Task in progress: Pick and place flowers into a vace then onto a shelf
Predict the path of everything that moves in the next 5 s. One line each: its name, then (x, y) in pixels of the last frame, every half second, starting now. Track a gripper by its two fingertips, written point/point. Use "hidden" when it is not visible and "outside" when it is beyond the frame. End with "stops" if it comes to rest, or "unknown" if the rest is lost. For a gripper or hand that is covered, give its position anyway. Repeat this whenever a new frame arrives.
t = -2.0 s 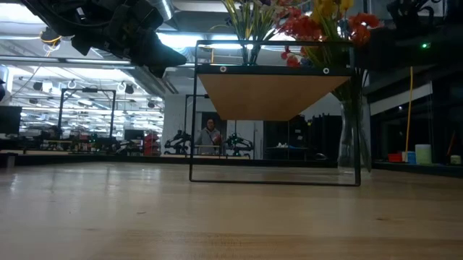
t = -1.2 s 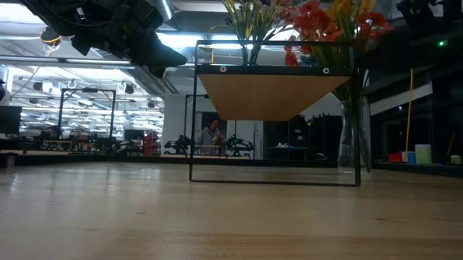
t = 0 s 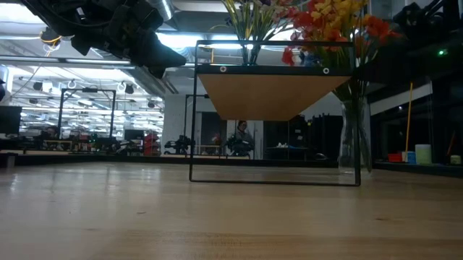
robot's right gripper: (342, 75)/(350, 74) (348, 68)/(353, 68) (359, 66)/(364, 66) (366, 59)/(369, 61) (385, 50)/(384, 52) (383, 7)/(383, 7) (387, 7)/(387, 7) (406, 43)/(406, 43) (394, 78)/(394, 78) (391, 89)/(391, 92) (367, 107)/(377, 111)

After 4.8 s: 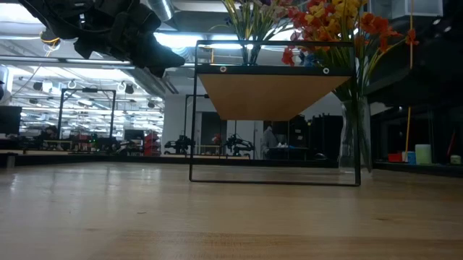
clear glass vase: (354, 136) (354, 136) (354, 136) (354, 136) (354, 136) (355, 125) (357, 99) (359, 74) (339, 33) (303, 9) (270, 27)
yellow flower bunch: (343, 64) (343, 64) (344, 63) (344, 63) (344, 63) (345, 55) (348, 36) (352, 18) (338, 4) (303, 3) (271, 9)
red-orange flower bunch: (344, 67) (344, 67) (344, 67) (344, 67) (344, 67) (346, 59) (349, 40) (352, 21) (337, 6) (302, 4) (270, 10)
robot's left gripper: (183, 62)/(183, 62) (183, 62)/(183, 62) (183, 62)/(183, 62) (183, 62)/(183, 62) (183, 62)/(183, 62) (183, 63)/(183, 62) (181, 68)/(181, 68) (181, 68)/(180, 68) (181, 62)/(181, 62) (174, 45)/(174, 45) (171, 50)/(171, 50)
robot's right gripper: (375, 100)/(382, 105) (353, 105)/(363, 105) (352, 113)/(365, 114) (345, 117)/(359, 117) (336, 116)/(351, 115) (331, 116)/(343, 116) (329, 114)/(338, 115) (342, 66)/(349, 67) (327, 9)/(329, 18) outside outside/(259, 8)

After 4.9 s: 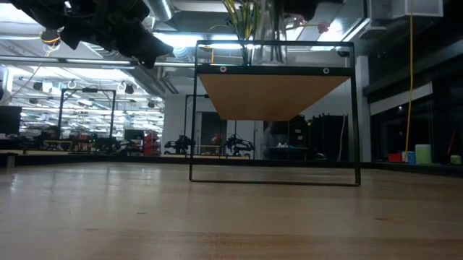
clear glass vase: (271, 27) (269, 30) (266, 32) stops
robot's left gripper: (171, 50)/(171, 50) (171, 50)/(171, 50) (171, 52)/(171, 52) (171, 52)/(171, 52) (171, 52)/(171, 52) (171, 52)/(171, 52) (170, 51)/(170, 51) (163, 37)/(163, 37) (141, 40)/(141, 40) (127, 49)/(127, 49) (129, 57)/(129, 57)
robot's right gripper: outside/(260, 4) (248, 5)/(249, 16) (248, 9)/(250, 20) (250, 11)/(251, 22) (251, 18)/(253, 29) (262, 7)/(262, 22) (276, 7)/(274, 22) (300, 11)/(299, 22) (314, 38)/(314, 39) (317, 59)/(317, 59) (326, 78)/(326, 78)

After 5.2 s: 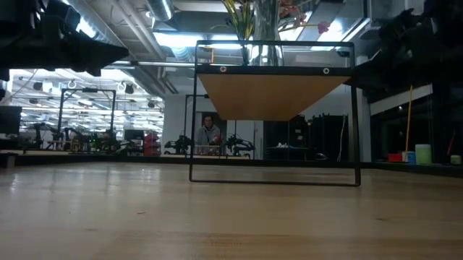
robot's right gripper: (329, 78)/(329, 78) (333, 87)/(332, 87) (344, 71)/(344, 71) (351, 65)/(351, 65) (351, 68)/(351, 68) (377, 47)/(377, 47) (380, 44)/(379, 44) stops

